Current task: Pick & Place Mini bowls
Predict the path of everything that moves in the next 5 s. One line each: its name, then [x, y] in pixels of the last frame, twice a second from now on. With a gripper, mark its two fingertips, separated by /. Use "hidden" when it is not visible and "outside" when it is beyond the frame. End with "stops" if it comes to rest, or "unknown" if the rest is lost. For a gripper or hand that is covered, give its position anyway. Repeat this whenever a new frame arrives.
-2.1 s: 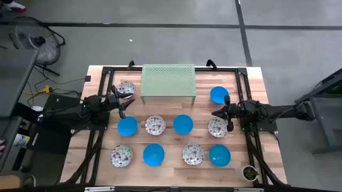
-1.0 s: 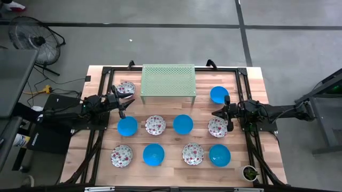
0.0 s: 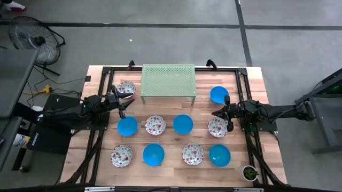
robot's right gripper: [211, 114]/[211, 114] [211, 114]/[211, 114] [211, 114]/[211, 114] [211, 114]/[211, 114] [211, 114]/[211, 114] [211, 114]/[211, 114] [212, 113]/[212, 113] [212, 101]/[212, 101] [213, 96]/[213, 96] [216, 99]/[217, 99] [214, 101]/[219, 97]

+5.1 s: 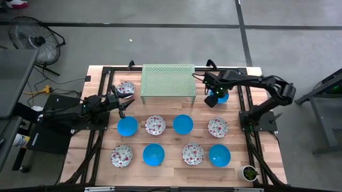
blue bowl: [219, 95] [220, 95] [221, 95] [221, 95] [225, 95] [218, 88] [203, 79] [190, 75] [185, 75] stops
robot's right gripper: [214, 102]/[219, 97] [213, 104]/[217, 100] [215, 102]/[216, 101] [217, 102]/[217, 102] [222, 101]/[222, 101] [220, 92]/[220, 92] [208, 88]/[208, 88] [196, 81]/[196, 81] [193, 82]/[193, 82] stops

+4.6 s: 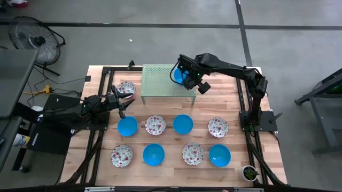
robot's right gripper: [191, 83]/[191, 83] [191, 83]/[190, 82] [190, 84]/[190, 84] [190, 85]/[188, 82] [191, 82]/[189, 75] [202, 95]/[204, 89] [215, 112]/[217, 106] [224, 122]/[227, 119] [223, 124]/[226, 121] [224, 123]/[224, 123] [221, 120]/[221, 120]

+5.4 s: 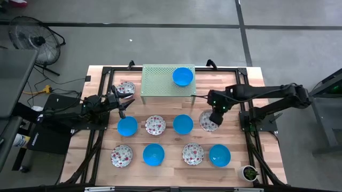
floral bowl with pink outside: [209, 121] [203, 113] [189, 108] [173, 93] [161, 82] [157, 79] [152, 75] [147, 69] [145, 68] [144, 70] [142, 72]
robot's left gripper: [134, 95]/[135, 100] [133, 95]/[135, 100] [133, 93]/[135, 97] [132, 92]/[134, 97] [133, 93]/[134, 97] [131, 91]/[133, 97] [133, 80]/[136, 85] [134, 73]/[138, 78] [136, 71]/[140, 76] [136, 69]/[141, 73] [134, 68]/[139, 71]
robot's right gripper: [214, 113]/[214, 113] [210, 104]/[210, 104] [194, 101]/[194, 101] [176, 88]/[176, 88] [167, 76]/[167, 76] [166, 77]/[166, 77] [160, 67]/[160, 67] [156, 61]/[156, 61] [155, 62]/[155, 62] [153, 67]/[153, 67] [151, 74]/[151, 74]

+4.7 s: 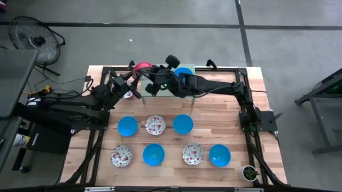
floral bowl with pink outside: [143, 70] [142, 73] [143, 75] [144, 76] [145, 77] [147, 77] [151, 73] [153, 73] stops
robot's left gripper: [136, 68]/[140, 72] [135, 68]/[138, 70] [136, 69]/[136, 69] [137, 70]/[138, 71] [141, 68]/[141, 69] [147, 71]/[147, 71] [148, 68]/[148, 68] [150, 71]/[151, 71] stops
robot's right gripper: [152, 69]/[152, 69] [151, 75]/[151, 75] [151, 78]/[151, 78] [149, 81]/[151, 77] [171, 70]/[177, 64] [195, 79]/[199, 73] stops

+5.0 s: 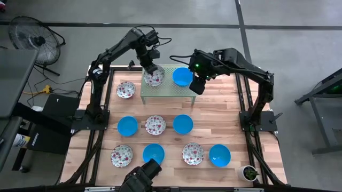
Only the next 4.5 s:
robot's left gripper: [151, 73]/[152, 73] [152, 73]/[152, 74] [152, 73]/[152, 74] [151, 77]/[151, 77] [151, 77]/[152, 78] [153, 76]/[154, 77] [153, 73]/[155, 76] [152, 71]/[154, 75] [152, 65]/[153, 69] [150, 62]/[151, 66]
robot's right gripper: [195, 80]/[198, 74] [195, 80]/[198, 74] [195, 80]/[198, 74] [195, 80]/[198, 74] [195, 80]/[198, 74] [195, 80]/[198, 74] [195, 80]/[198, 74] [195, 80]/[198, 74] [195, 80]/[198, 74] [201, 73]/[204, 67]

